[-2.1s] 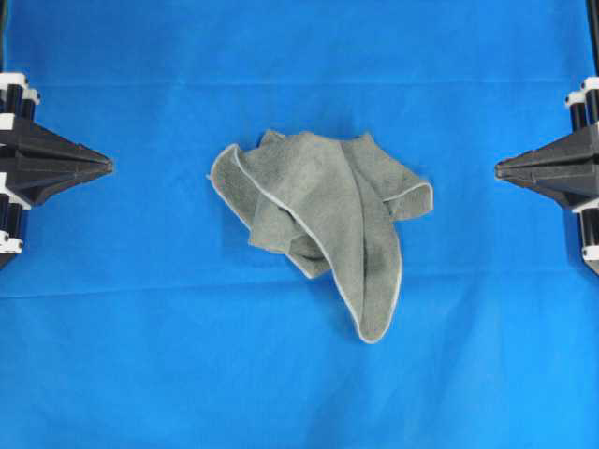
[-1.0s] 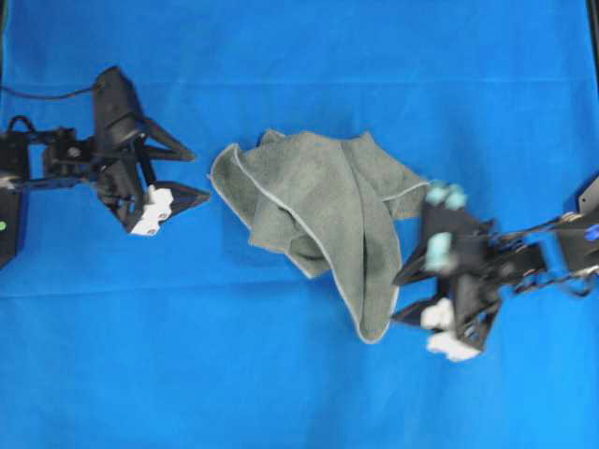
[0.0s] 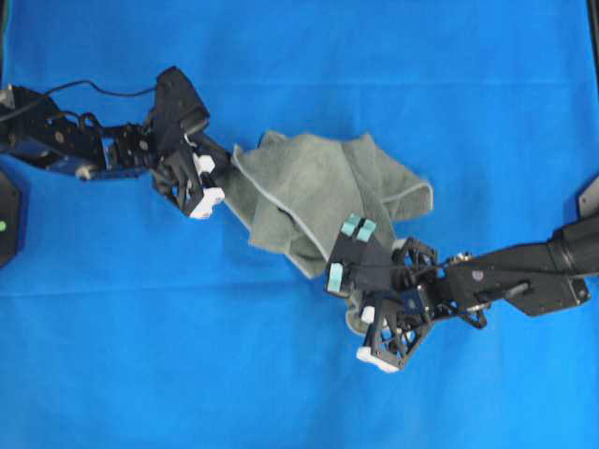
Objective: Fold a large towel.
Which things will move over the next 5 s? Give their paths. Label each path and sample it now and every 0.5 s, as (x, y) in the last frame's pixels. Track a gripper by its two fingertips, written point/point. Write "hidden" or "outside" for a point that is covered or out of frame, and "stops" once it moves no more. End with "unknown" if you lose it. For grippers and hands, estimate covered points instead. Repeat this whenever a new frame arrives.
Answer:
grey towel: (325, 213) (320, 203) (319, 155) (341, 89) (305, 77) (304, 230) (322, 172) (327, 139) (338, 158) (338, 185) (336, 189)
robot's left gripper: (228, 169)/(231, 175) (211, 150)/(214, 157) (157, 70)/(159, 80) outside (105, 55)/(104, 68) (30, 60)/(26, 74) outside outside (173, 114)/(176, 121) (168, 221)/(170, 227) (179, 240)/(184, 260)
robot's right gripper: (358, 326)/(363, 310) (372, 320)/(375, 301) (439, 155)/(447, 132) outside (552, 66)/(560, 31) (597, 173)/(592, 129) (503, 40)/(520, 18) outside (485, 106)/(499, 92) (485, 239)/(495, 225) (476, 272)/(493, 244)

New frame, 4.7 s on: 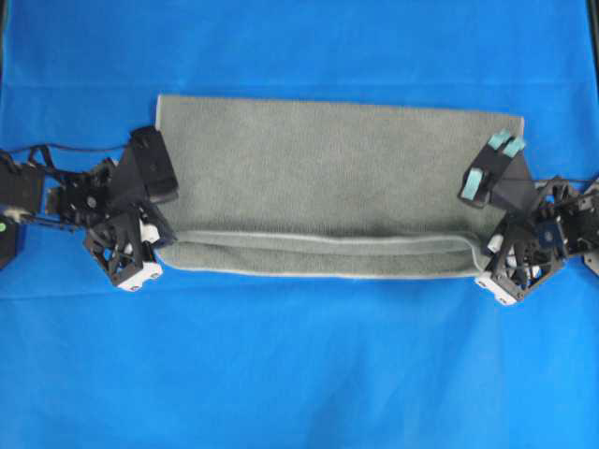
grey towel: (338, 188) (335, 189) (335, 189) (335, 189) (334, 188) (327, 183) (337, 154) (374, 152) (419, 184) (441, 209) (401, 225)
robot's left gripper: (174, 234)/(176, 241) (170, 224)/(182, 275) (175, 135)/(187, 189) (195, 84)/(209, 133) (199, 112)/(200, 120) (187, 103)/(189, 111) (175, 159)/(176, 168) (286, 336)/(286, 346) (432, 389)/(433, 400) (520, 407)/(522, 419) (360, 408)/(363, 417)
robot's right gripper: (481, 255)/(490, 241) (468, 281)/(496, 232) (468, 170)/(507, 121) (467, 144)/(505, 105) (470, 131)/(488, 110) (460, 106)/(473, 92) (457, 98)/(468, 79) outside outside outside (322, 37)/(333, 20)

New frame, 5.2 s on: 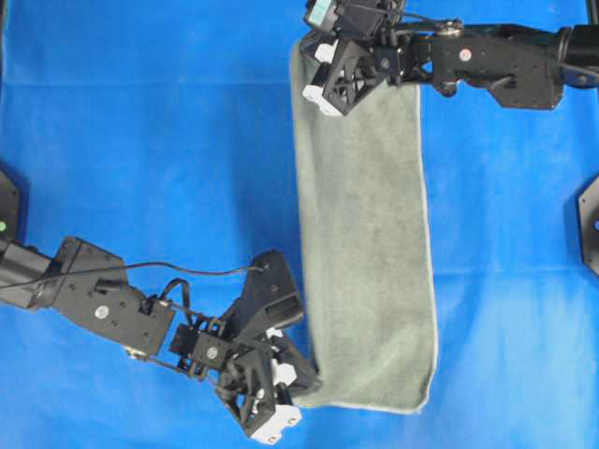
grey towel: (365, 231) (354, 219) (334, 230) (331, 234) (331, 234) (331, 234) (331, 232) (330, 218) (328, 190) (327, 195) (328, 251)
robot's left gripper: (315, 396)/(317, 404) (293, 380)/(306, 420) (266, 344)/(281, 404) (254, 206)/(257, 270) (244, 100)/(258, 159) (232, 53)/(258, 96) (227, 48)/(254, 83) (240, 68)/(244, 73) (238, 1)/(243, 7) (240, 82)/(243, 89) (236, 249)/(236, 257)
robot's right gripper: (302, 40)/(312, 23) (292, 54)/outside (309, 62)/(333, 1) (405, 127)/(425, 60) (414, 103)/(441, 43) (375, 82)/(400, 32) (359, 79)/(380, 32) (367, 69)/(374, 53) (373, 4)/outside (384, 59)/(392, 38) (401, 221)/(405, 200)

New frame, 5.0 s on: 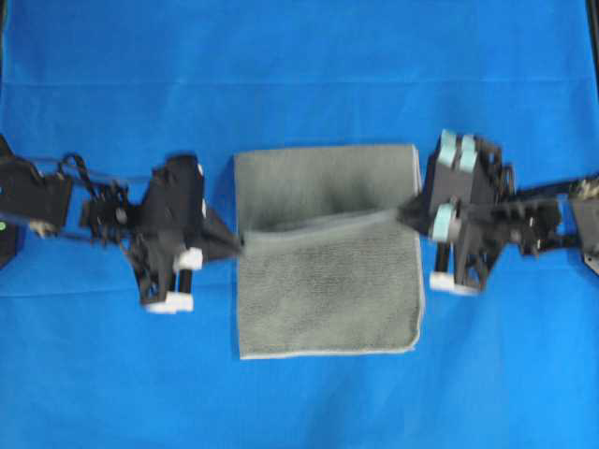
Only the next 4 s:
grey towel: (328, 251) (327, 261) stops
robot's left gripper: (236, 249)/(236, 258) (237, 319)/(236, 327) (245, 323)/(242, 342) (239, 304)/(227, 362) (191, 251)/(171, 318) (83, 149)/(74, 217) (72, 135)/(73, 194) (73, 136)/(75, 195) unknown
robot's right gripper: (401, 222)/(405, 200) (388, 305)/(389, 285) (381, 328)/(384, 275) (393, 369)/(390, 303) (444, 294)/(441, 215) (532, 192)/(543, 120) (523, 167)/(547, 110) (522, 166)/(546, 110) unknown

